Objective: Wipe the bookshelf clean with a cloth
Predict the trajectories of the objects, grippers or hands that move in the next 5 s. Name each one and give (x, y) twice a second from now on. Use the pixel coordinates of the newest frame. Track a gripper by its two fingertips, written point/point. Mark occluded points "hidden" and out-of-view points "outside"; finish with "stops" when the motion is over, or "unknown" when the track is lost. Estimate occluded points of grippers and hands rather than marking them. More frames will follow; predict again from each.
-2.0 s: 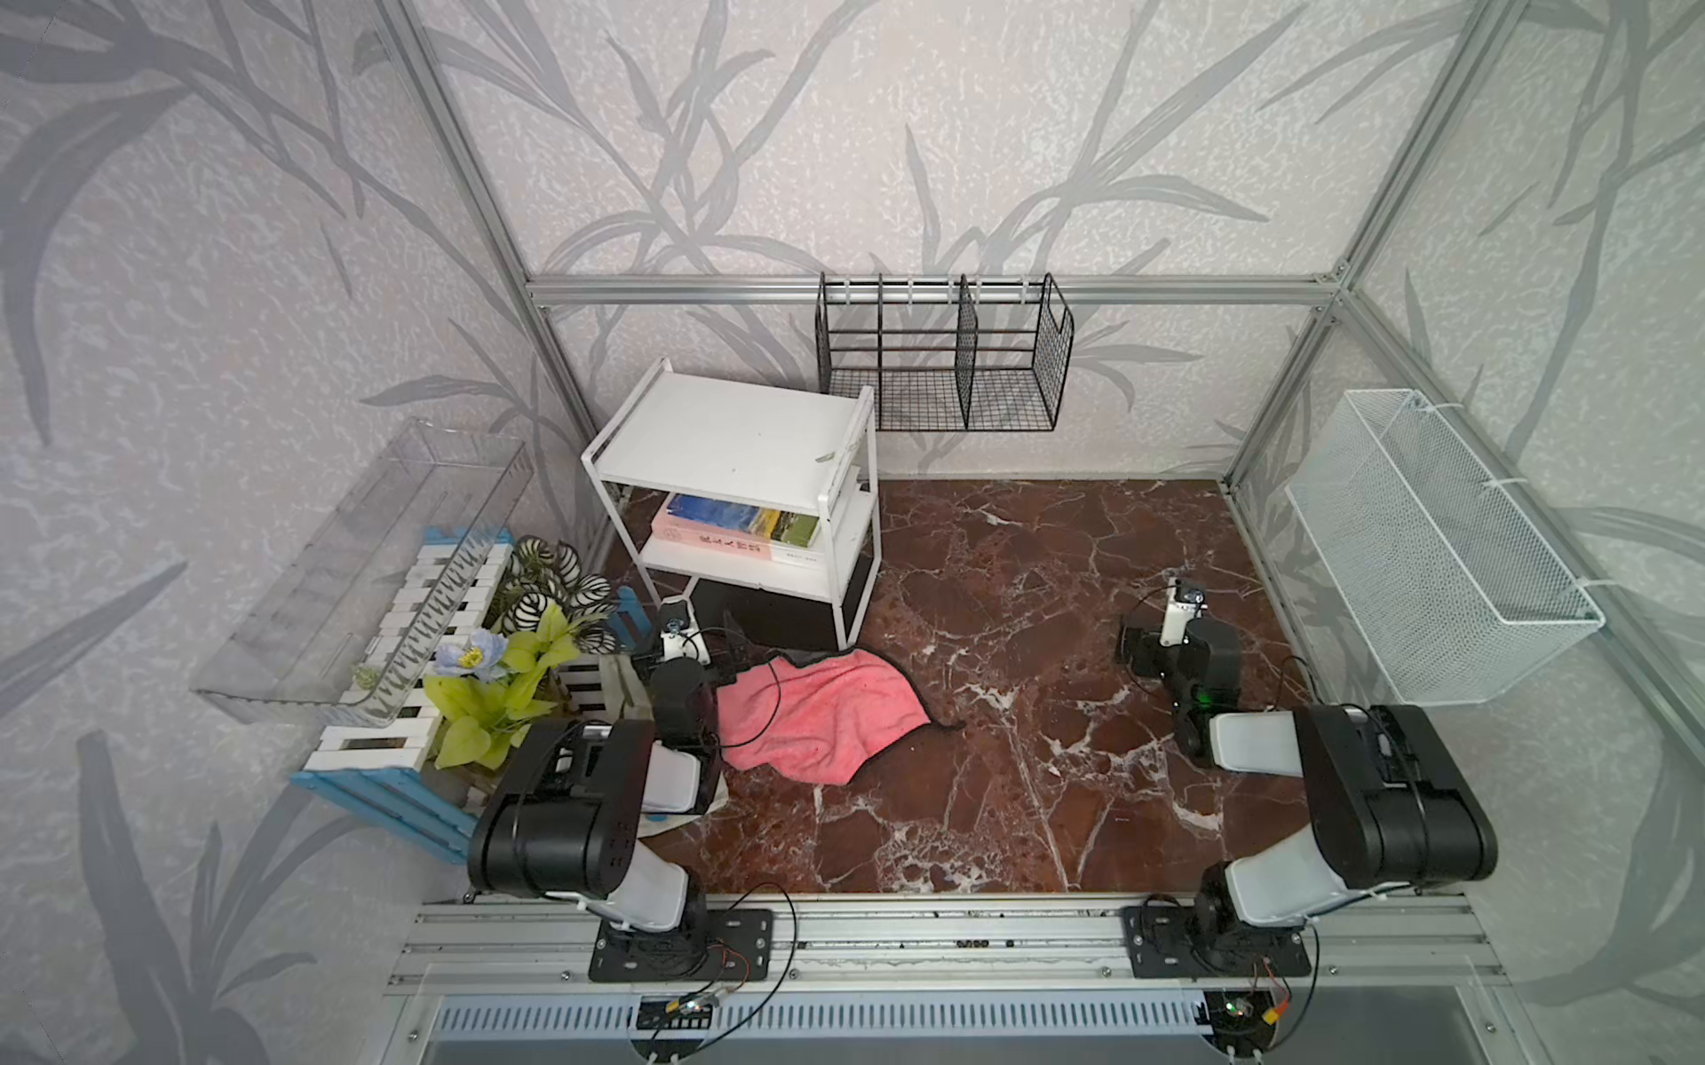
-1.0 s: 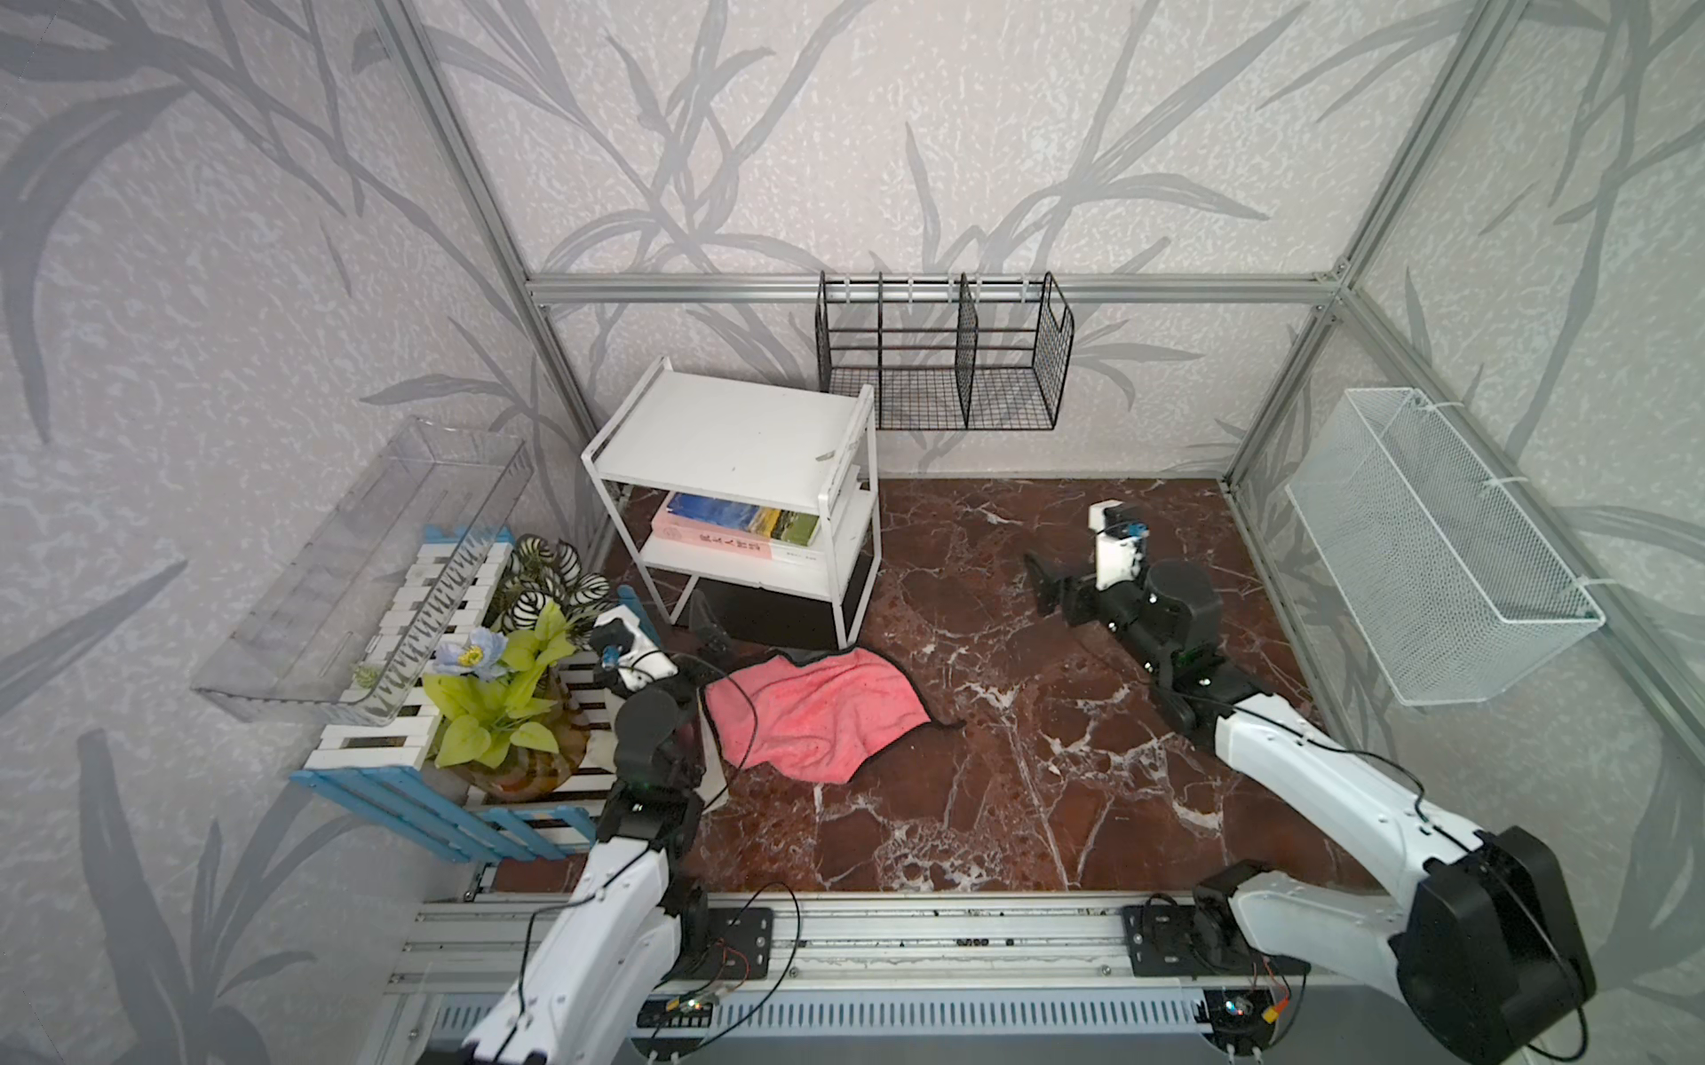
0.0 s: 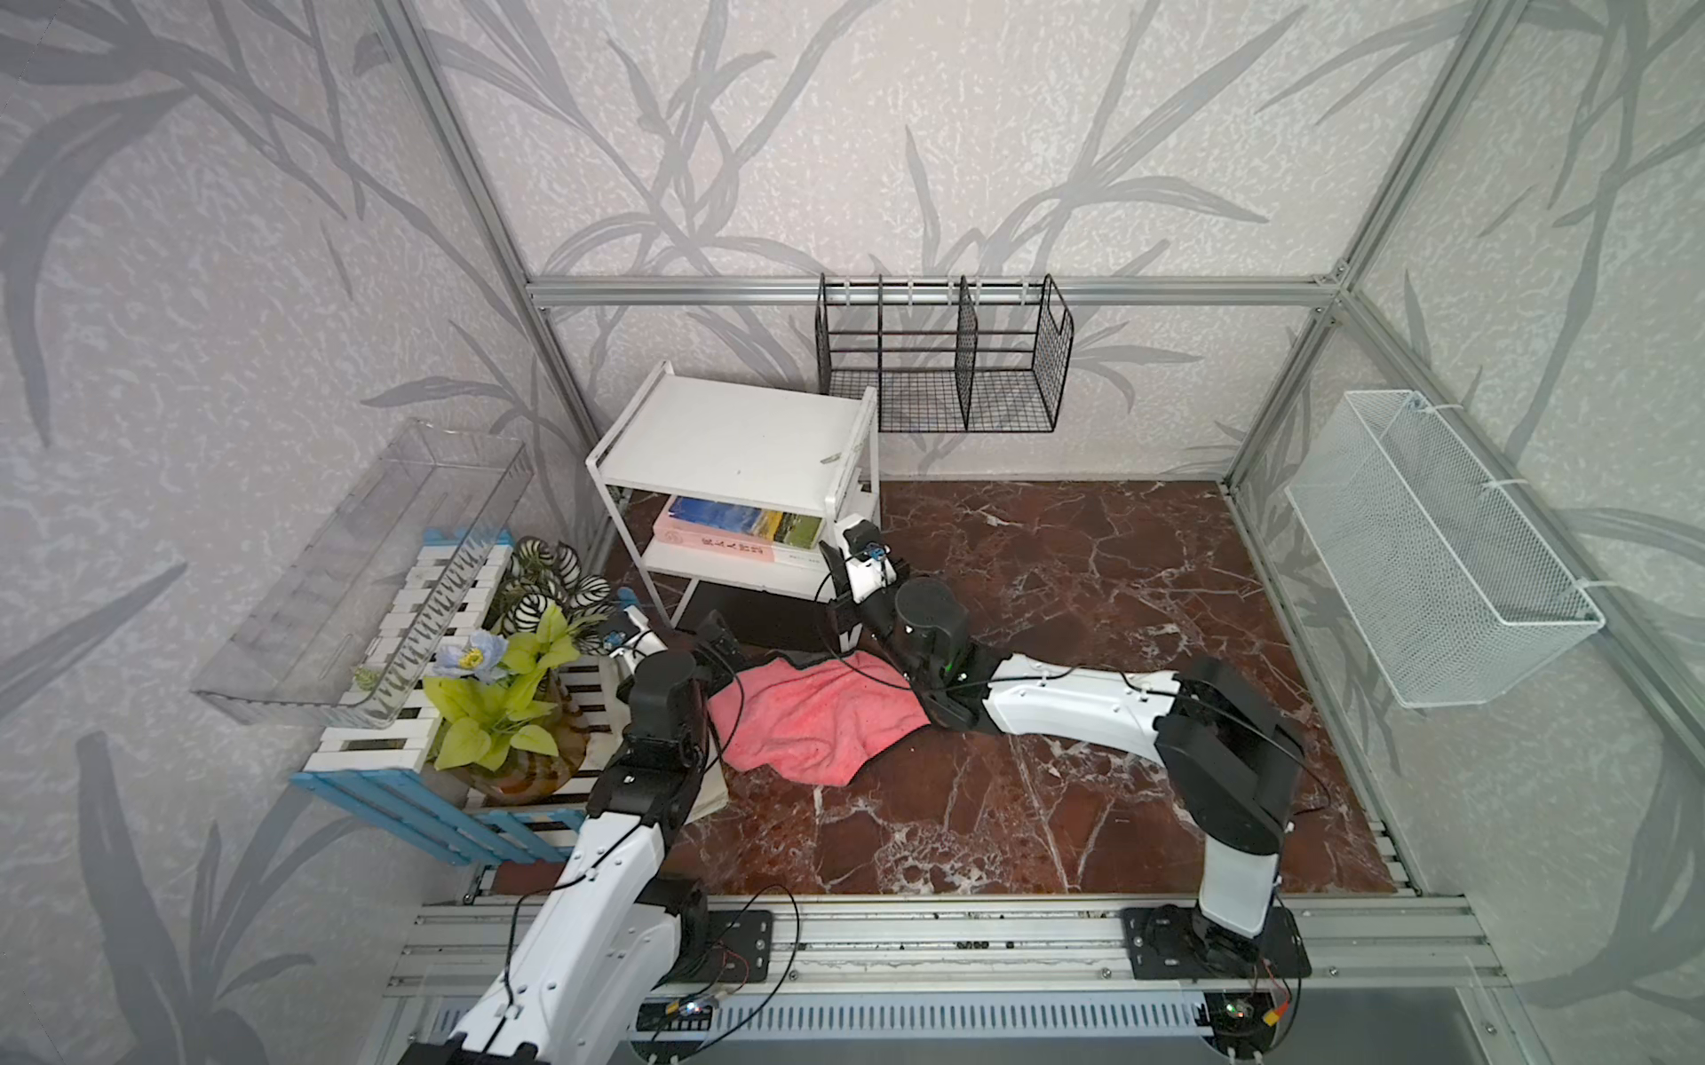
white bookshelf: (751, 509) (828, 519) (906, 519) (930, 516) (946, 514) stops
pink cloth: (821, 714) (841, 721) (855, 723) (855, 721) (856, 719) (865, 720) (888, 722) (928, 722) (955, 721) (960, 710) (940, 693)
robot's left gripper: (655, 657)/(714, 616) (679, 639)/(745, 622) (772, 608)/(807, 614) (838, 588)/(841, 590) (816, 569)/(861, 587) (750, 719)/(805, 692) (796, 735)/(860, 720) (895, 739)/(946, 744) (816, 679)/(881, 668) (773, 619)/(840, 620) (823, 562)/(855, 574)
robot's right gripper: (825, 540)/(833, 535) (948, 547)/(955, 543) (1027, 542)/(1034, 539) (1046, 540)/(1054, 537) (1047, 553)/(1088, 539) (1046, 651)/(1103, 649) (1003, 720)/(1060, 704) (963, 762)/(1006, 726) (937, 773)/(975, 737) (1015, 730)/(1018, 728) (966, 675)/(968, 671)

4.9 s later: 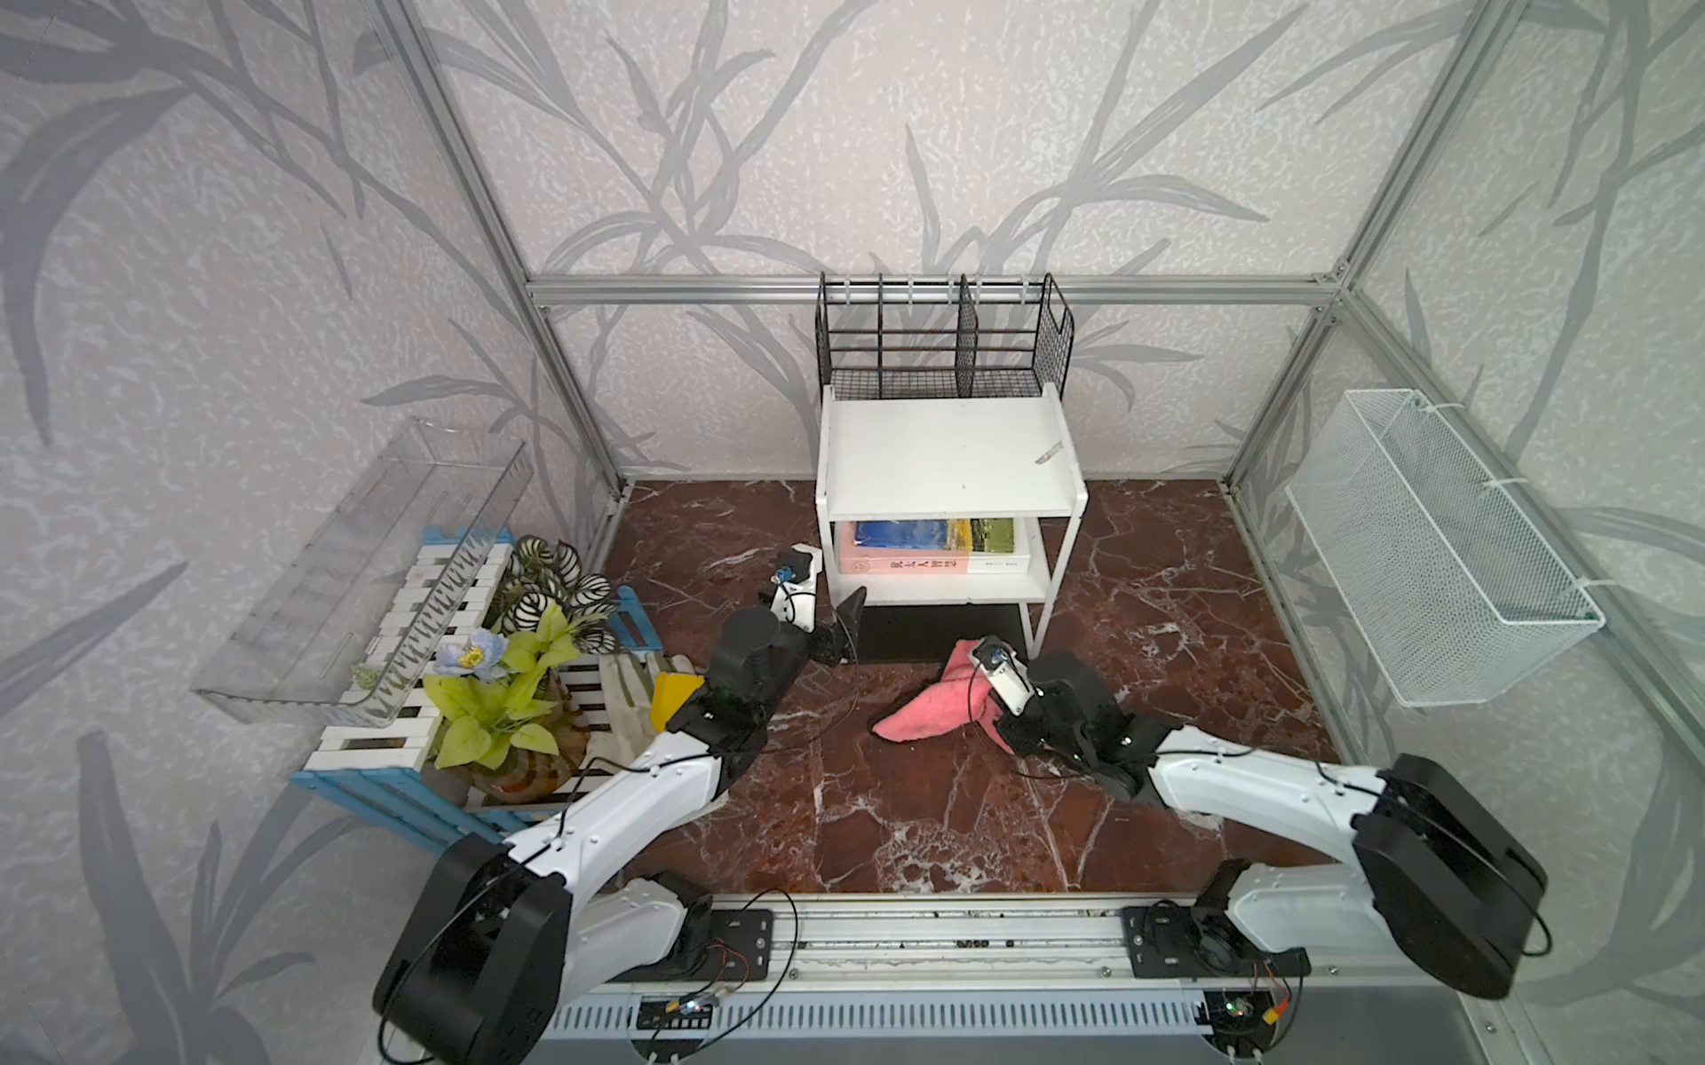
pink cloth: (962, 700) (879, 674) (946, 663) (961, 650) (913, 643) (887, 650) (911, 654) (971, 653) (970, 678) (983, 689) (1017, 682)
robot's left gripper: (810, 574)/(860, 591) (843, 566)/(850, 569) stops
robot's right gripper: (989, 691)/(992, 688) (893, 643)/(894, 639) (966, 637)/(967, 634) (930, 637)/(930, 634) (901, 612)/(900, 609) (949, 613)/(949, 610) (975, 645)/(975, 641) (1025, 632)/(1026, 629) (1029, 636)/(1032, 633) (1058, 607)/(1061, 603) (1109, 611)/(1113, 609)

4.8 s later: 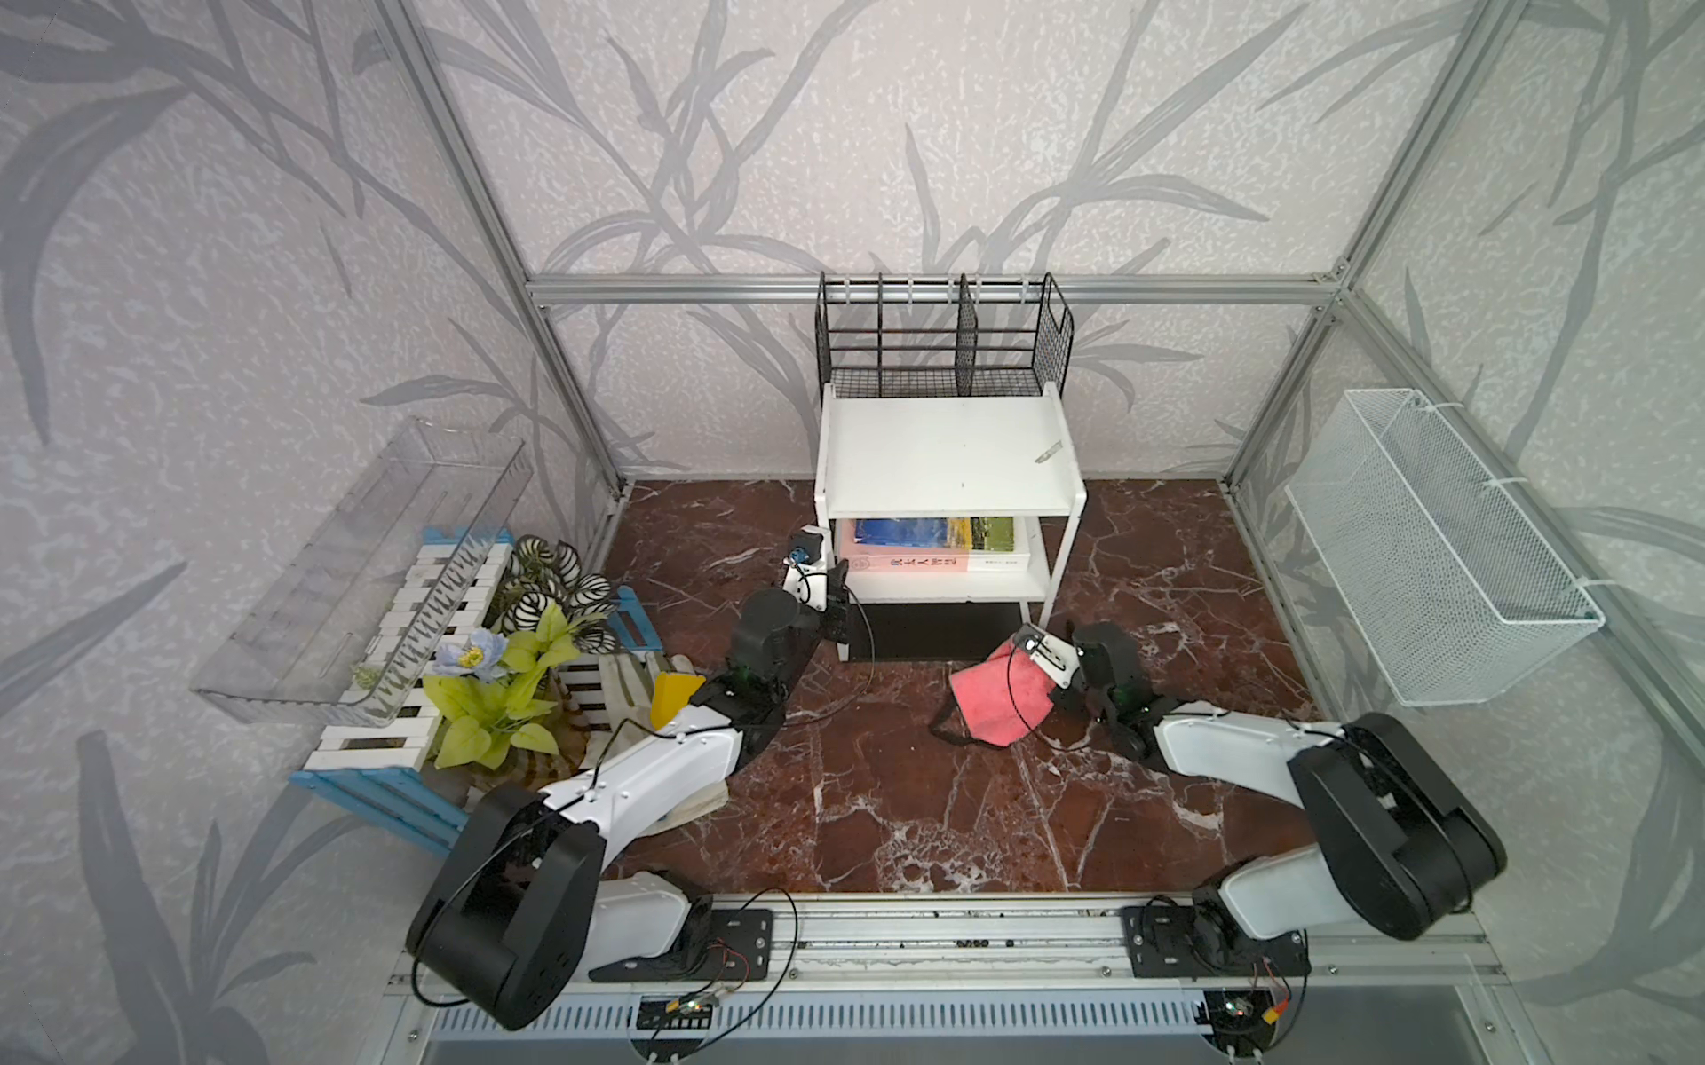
pink cloth: (999, 695) (1053, 655) (1055, 640) (1039, 636) (1037, 611) (1034, 603) (1033, 582) (1043, 555) (1060, 564) (1036, 551) hidden
robot's right gripper: (1065, 655)/(1067, 652) (1092, 596)/(1095, 597) (1051, 583)/(1053, 585) (1037, 609)/(1038, 612) (1009, 568)/(1011, 571) (1017, 612)/(1018, 614) (1014, 533)/(1015, 536) (1019, 525)/(1020, 528) (1067, 457)/(1069, 460) (1036, 529)/(1038, 532) (1020, 529)/(1021, 531)

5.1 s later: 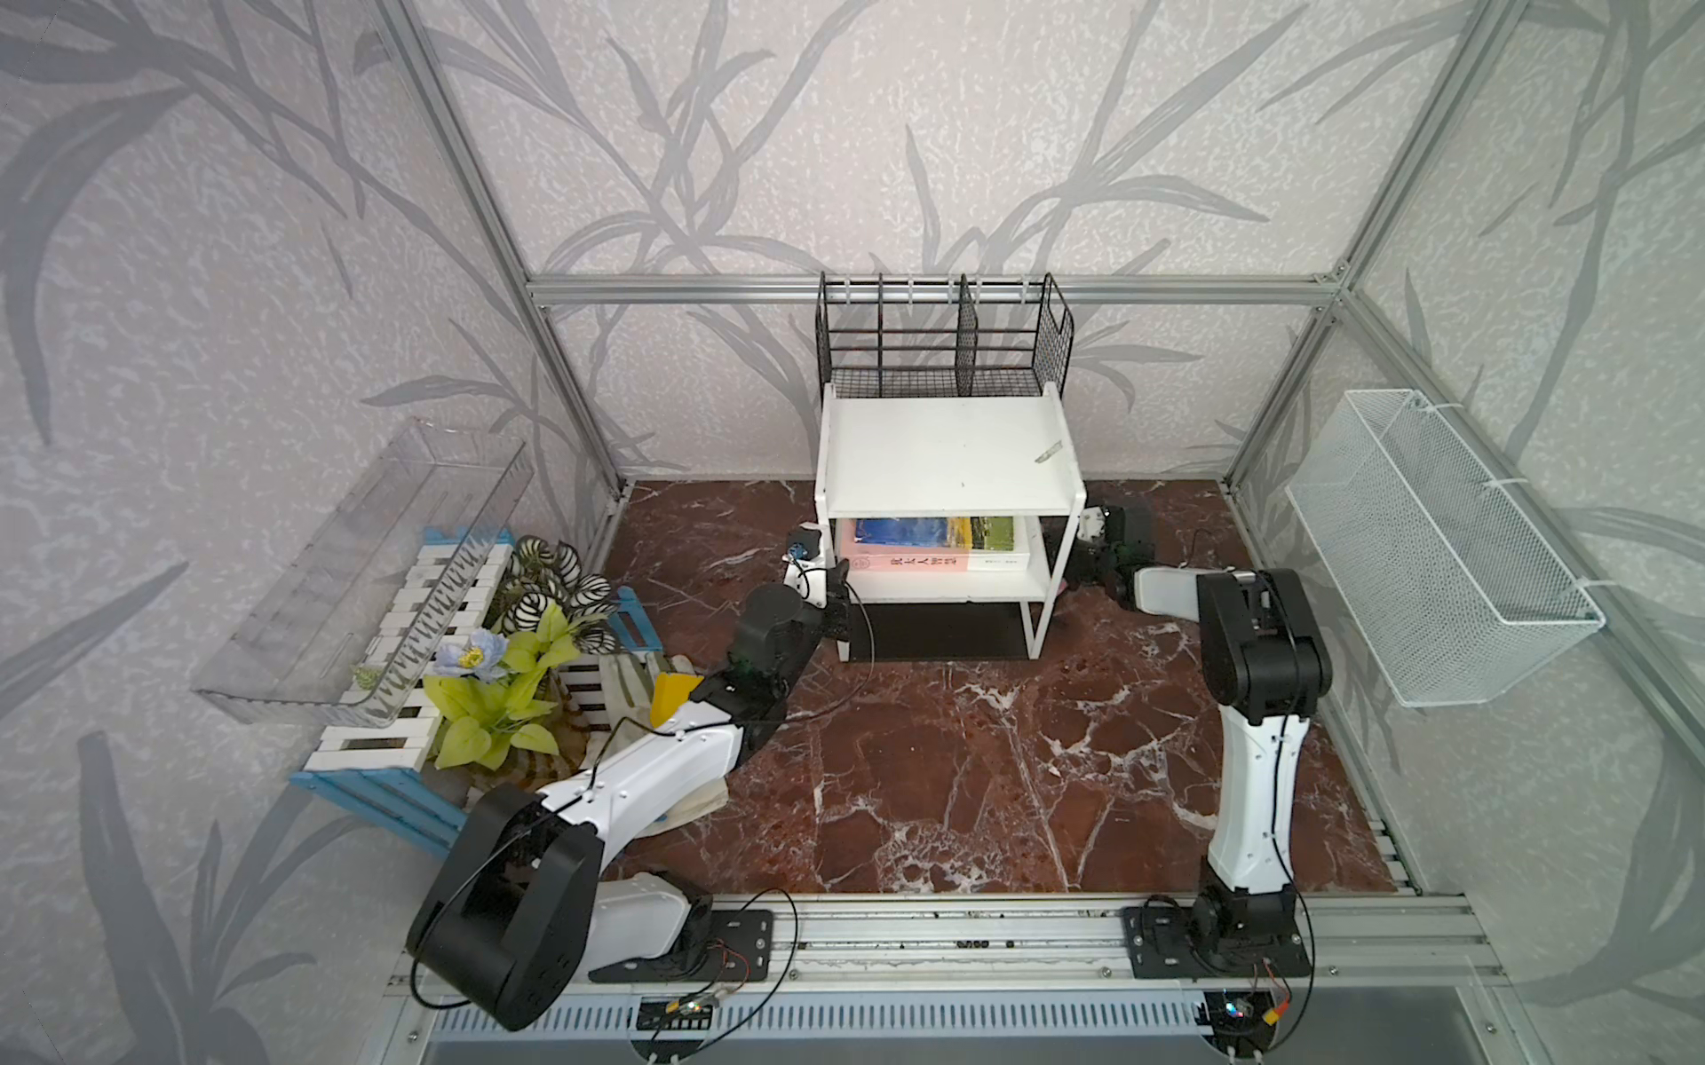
pink cloth: hidden (1060, 626) (1065, 616) (1034, 680) (1008, 699) (959, 656) (969, 623) (1003, 615) (953, 616) (903, 635) (928, 665)
robot's left gripper: (831, 561)/(840, 563) (830, 561)/(839, 563) (830, 561)/(838, 563) (830, 562)/(838, 563) (830, 562)/(838, 563) (830, 562)/(839, 563) (830, 562)/(839, 563) (825, 560)/(834, 561) (828, 562)/(838, 563) (815, 560)/(846, 557) (785, 639)/(839, 659)
robot's right gripper: (1017, 545)/(1019, 547) (1037, 625)/(1039, 627) (1060, 586)/(1062, 588) (1044, 677)/(1047, 678) (1010, 672)/(1014, 669) (953, 625)/(953, 621) (939, 608)/(938, 605) (883, 595)/(882, 592) (947, 600)/(947, 597) (876, 655)/(876, 651) (947, 625)/(950, 621)

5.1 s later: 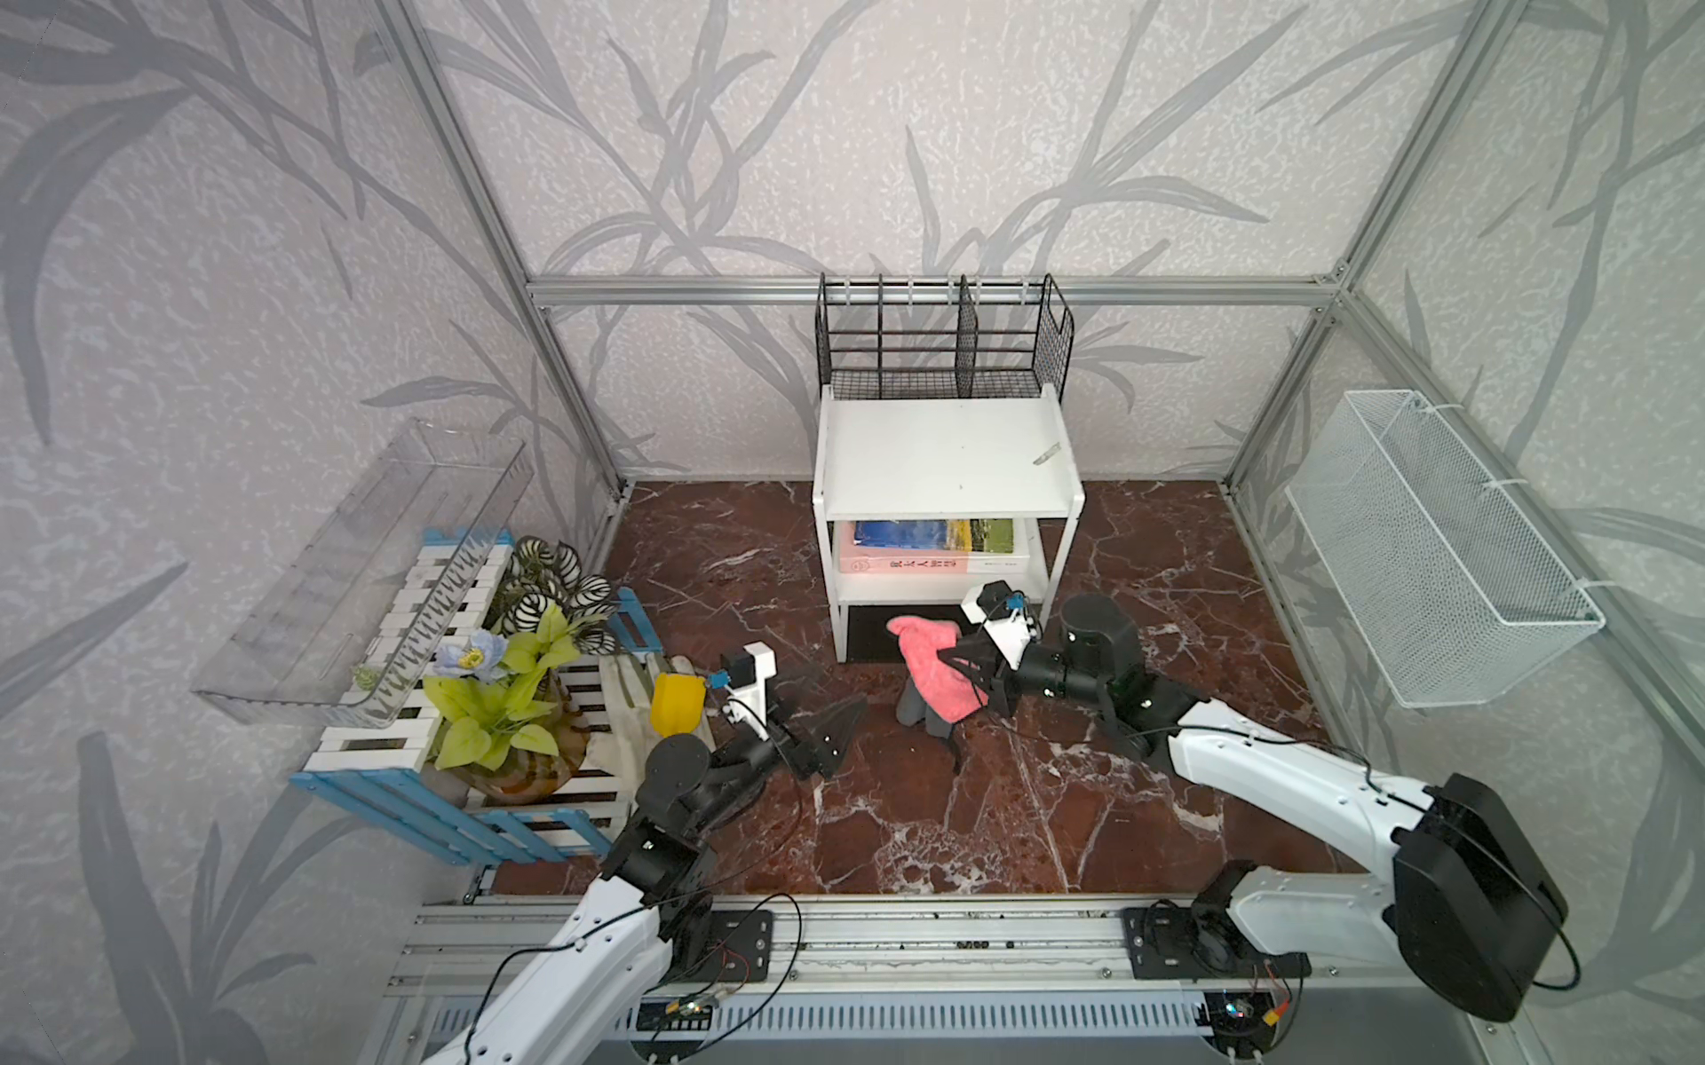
pink cloth: (935, 674) (932, 706) (847, 658) (812, 648) (815, 617) (828, 641) (828, 676) (821, 623) (805, 583) (840, 595) (856, 597)
robot's left gripper: (820, 666)/(864, 699) (905, 672)/(939, 723) (844, 651)/(847, 652) (800, 653)/(803, 652) (817, 623)/(821, 622) (832, 624)/(835, 624) (824, 672)/(828, 671) (827, 619)/(829, 618) (826, 580)/(829, 579) (848, 620)/(850, 619) (857, 574)/(860, 573)
robot's right gripper: (939, 654)/(941, 650) (928, 686)/(928, 682) (990, 625)/(1034, 600) (1048, 583)/(1085, 576) (1039, 543)/(1046, 540) stops

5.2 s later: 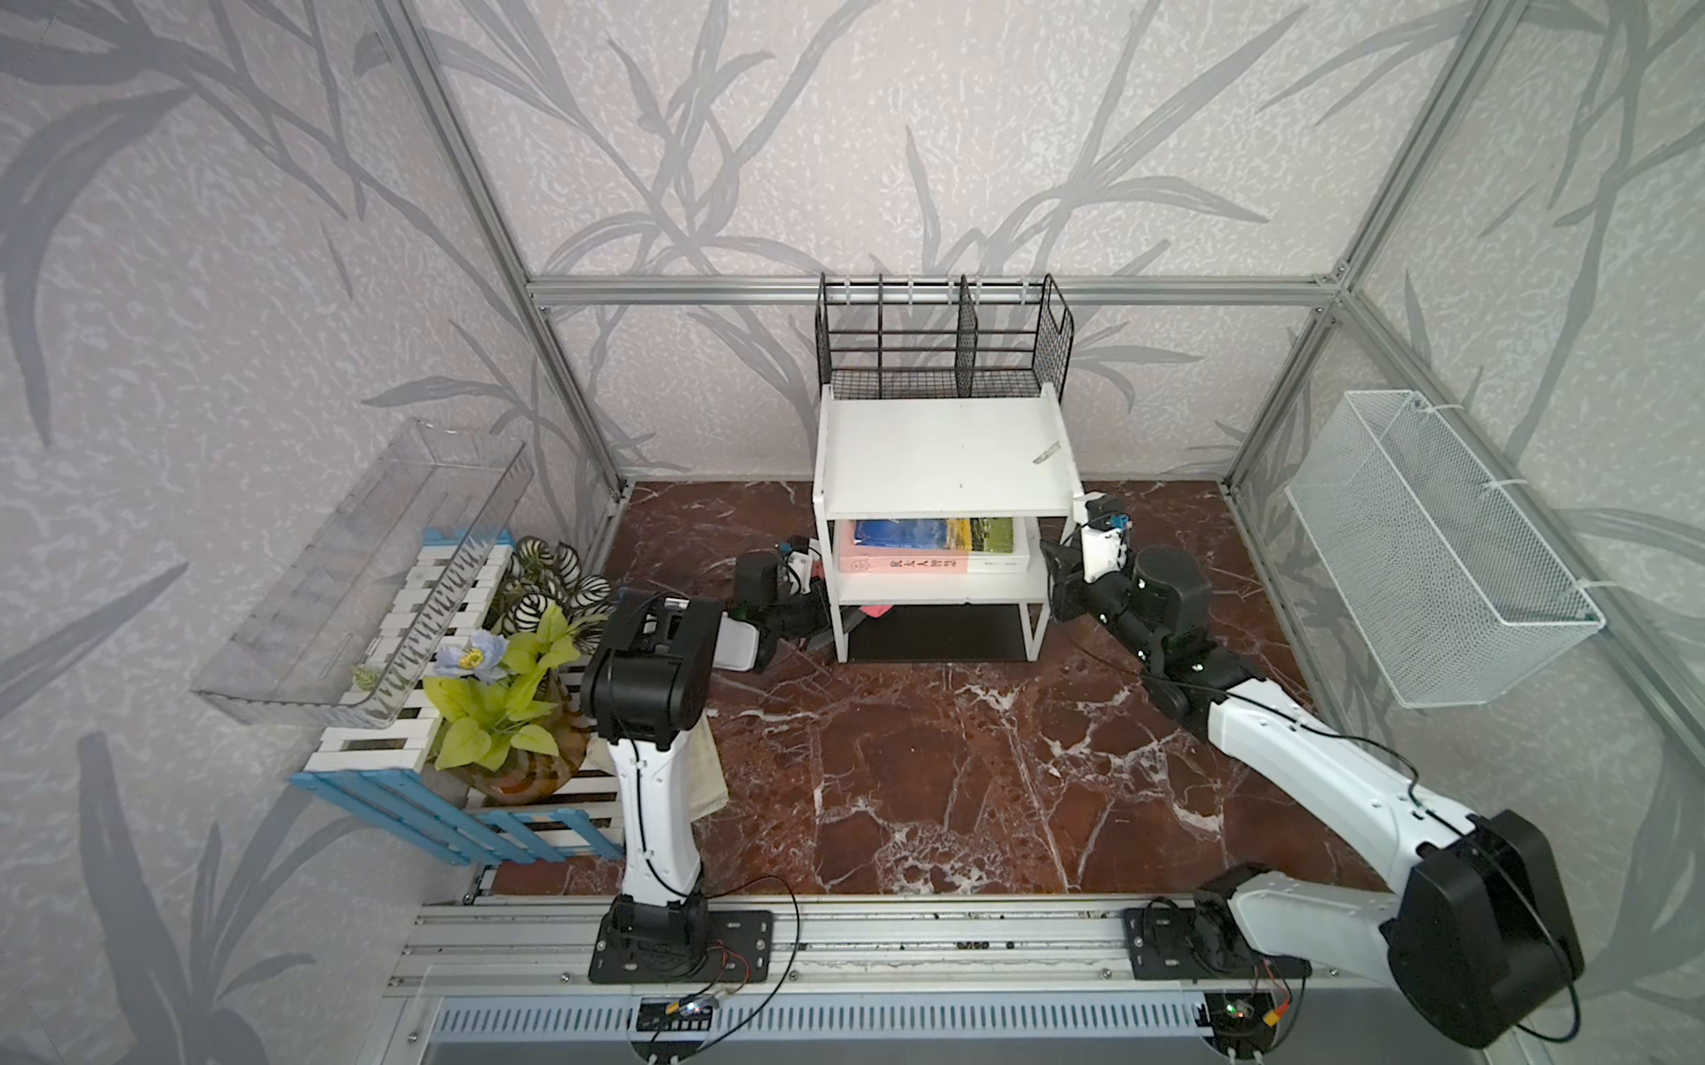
pink cloth: (858, 596) hidden (846, 600) (810, 536) (815, 539) (819, 544) (810, 522) (807, 521) (815, 539) (808, 580) (818, 562)
robot's left gripper: (863, 598)/(865, 597) (876, 563)/(878, 562) (867, 604)/(869, 603) (816, 534)/(818, 533) (842, 522)/(844, 521) (840, 539)/(842, 538) (832, 553)/(834, 552) (813, 468)/(816, 467) (837, 529)/(840, 528) (824, 587)/(827, 587) (829, 554)/(832, 554)

